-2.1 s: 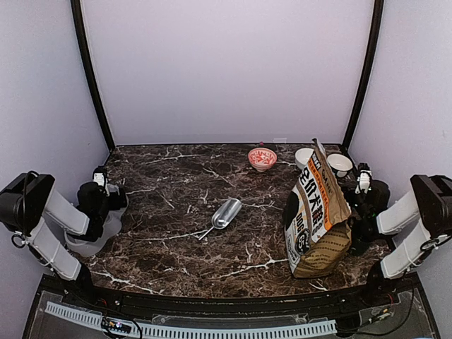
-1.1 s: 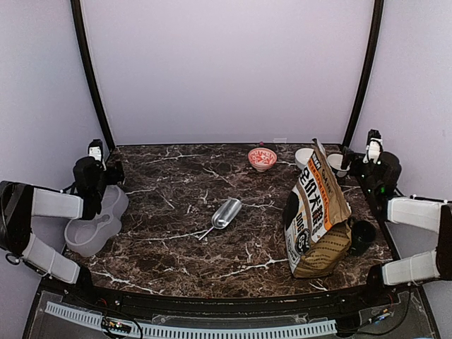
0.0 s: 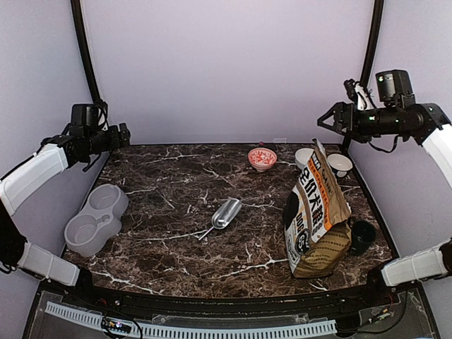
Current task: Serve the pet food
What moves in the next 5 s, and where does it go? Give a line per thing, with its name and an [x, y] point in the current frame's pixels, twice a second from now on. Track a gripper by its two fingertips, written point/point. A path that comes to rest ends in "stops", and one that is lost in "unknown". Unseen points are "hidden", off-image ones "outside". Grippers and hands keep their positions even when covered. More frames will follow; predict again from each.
brown dog food bag: [316, 218] [316, 218] [316, 217] [314, 214] [306, 204] [301, 198] [300, 197] [299, 196] [299, 196] [294, 193] [288, 187]
robot's left gripper: [104, 139]/[129, 133] [107, 140]/[130, 137] [105, 137]/[128, 134] [105, 135]/[127, 133] [105, 136]/[127, 134] [105, 136]/[127, 135] [104, 136]/[126, 135] [103, 137]/[126, 137] [105, 137]/[128, 137] [109, 137]/[131, 138] [139, 140]/[158, 147]
robot's right gripper: [318, 122]/[335, 130] [309, 155]/[325, 158] [317, 162]/[318, 162] [315, 158]/[315, 158] [303, 149]/[303, 149] [296, 141]/[296, 141] [299, 128]/[315, 130] [306, 151]/[319, 151] [310, 150]/[310, 150] [299, 143]/[299, 143] [291, 134]/[291, 134]

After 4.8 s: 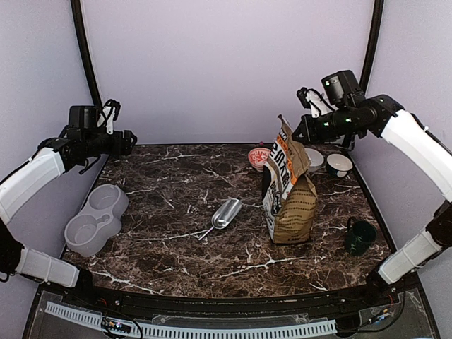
brown dog food bag: [289, 188] [287, 185] [287, 185] [287, 185] [287, 185] [287, 185] [285, 185] [283, 186] [277, 188] [264, 190] [253, 188]
metal scoop: [225, 215] [225, 215] [225, 215] [224, 214] [220, 211] [194, 193] [178, 189] stops
robot's left gripper: [117, 137]/[137, 140] [179, 173]/[193, 187] [197, 214]/[209, 227] [203, 226]/[213, 235] [206, 229]/[208, 230] [183, 212]/[185, 213] [171, 209]/[173, 209] [171, 210]/[175, 210] [165, 210]/[178, 212] [160, 204]/[178, 206] [158, 202]/[177, 204]
robot's right gripper: [293, 137]/[293, 137] [292, 135]/[292, 135] [292, 135]/[292, 135] [293, 136]/[293, 136] [294, 137]/[294, 137] [290, 137]/[290, 137] [287, 139]/[287, 139] [282, 142]/[282, 142] [277, 143]/[277, 143] [245, 143]/[245, 143] [239, 141]/[239, 141]

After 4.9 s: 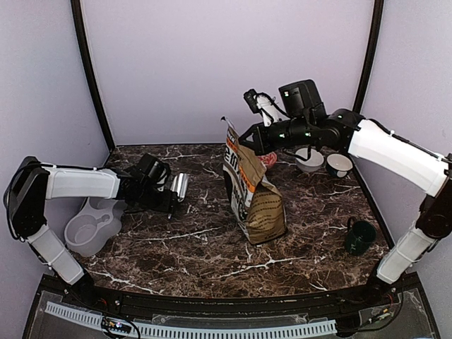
robot's left gripper: [159, 203]/[178, 206] [160, 191]/[178, 194] [172, 192]/[190, 198] [186, 197]/[202, 204] [201, 205]/[214, 211] [217, 203]/[228, 207] [213, 199]/[225, 203] [208, 179]/[221, 184] [207, 148]/[221, 154] [225, 141]/[236, 142] [230, 124]/[241, 121]
robot's right gripper: [238, 141]/[238, 141] [241, 138]/[250, 136] [260, 140]/[279, 135] [302, 173]/[312, 174] [283, 208]/[286, 207] [277, 211]/[279, 211] [267, 215]/[269, 215] [274, 196]/[280, 195] [282, 166]/[301, 166] [274, 132]/[292, 133] [273, 123]/[291, 124]

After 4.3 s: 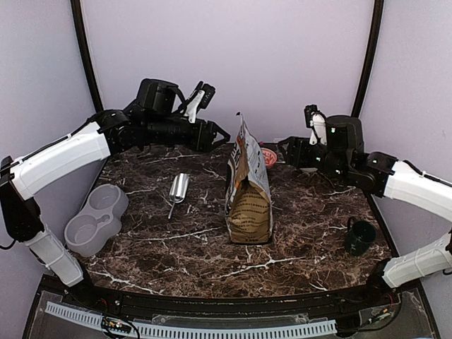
robot's left gripper: [217, 135]/[229, 138] [228, 137]/[239, 136] [230, 117]/[240, 114] [233, 116]/[240, 113] [236, 117]/[244, 114] [237, 115]/[246, 111] [239, 116]/[243, 115] [234, 119]/[240, 116] [234, 118]/[241, 114] [241, 119]/[245, 117] [245, 118]/[245, 118]
robot's right gripper: [279, 145]/[297, 145] [270, 124]/[288, 125] [276, 128]/[293, 128] [275, 142]/[292, 142] [274, 143]/[290, 143] [274, 144]/[290, 143] [275, 145]/[290, 144] [275, 146]/[290, 145] [274, 148]/[290, 147] stops

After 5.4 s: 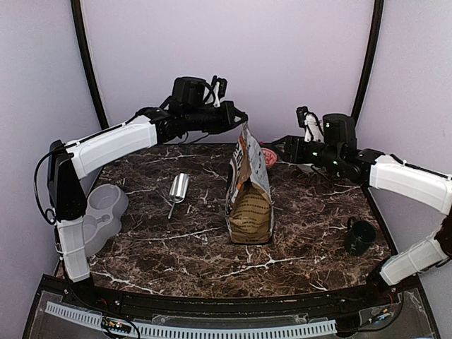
robot's left gripper: [247, 119]/[247, 119] [242, 122]/[242, 122] [243, 123]/[243, 123] [242, 123]/[242, 123] [241, 123]/[241, 123] [241, 124]/[241, 124] [243, 126]/[243, 125] [250, 132]/[250, 132] stops
robot's right gripper: [272, 145]/[286, 146] [259, 138]/[271, 139] [251, 106]/[262, 111] [236, 128]/[244, 132] [236, 130]/[242, 133] [239, 130]/[239, 130] [246, 134]/[246, 134] [252, 141]/[252, 141] [254, 142]/[254, 142] [263, 149]/[263, 149] [263, 142]/[265, 142]

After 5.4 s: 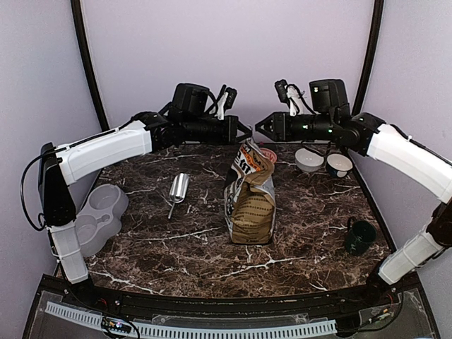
robot's left gripper: [251, 135]/[251, 135] [250, 135]/[251, 135] [248, 133]/[249, 133] [247, 133]/[247, 133] [246, 133]/[246, 133] [250, 127]/[250, 127] [247, 119]/[248, 119] [250, 122]/[250, 122] stops
robot's right gripper: [255, 128]/[262, 129] [244, 138]/[251, 139] [245, 137]/[252, 137] [244, 138]/[250, 138] [244, 144]/[250, 143] [272, 145]/[278, 144] [305, 130]/[311, 130] [292, 122]/[300, 122] [287, 120]/[295, 120] [262, 123]/[269, 126] [247, 126]/[252, 128]

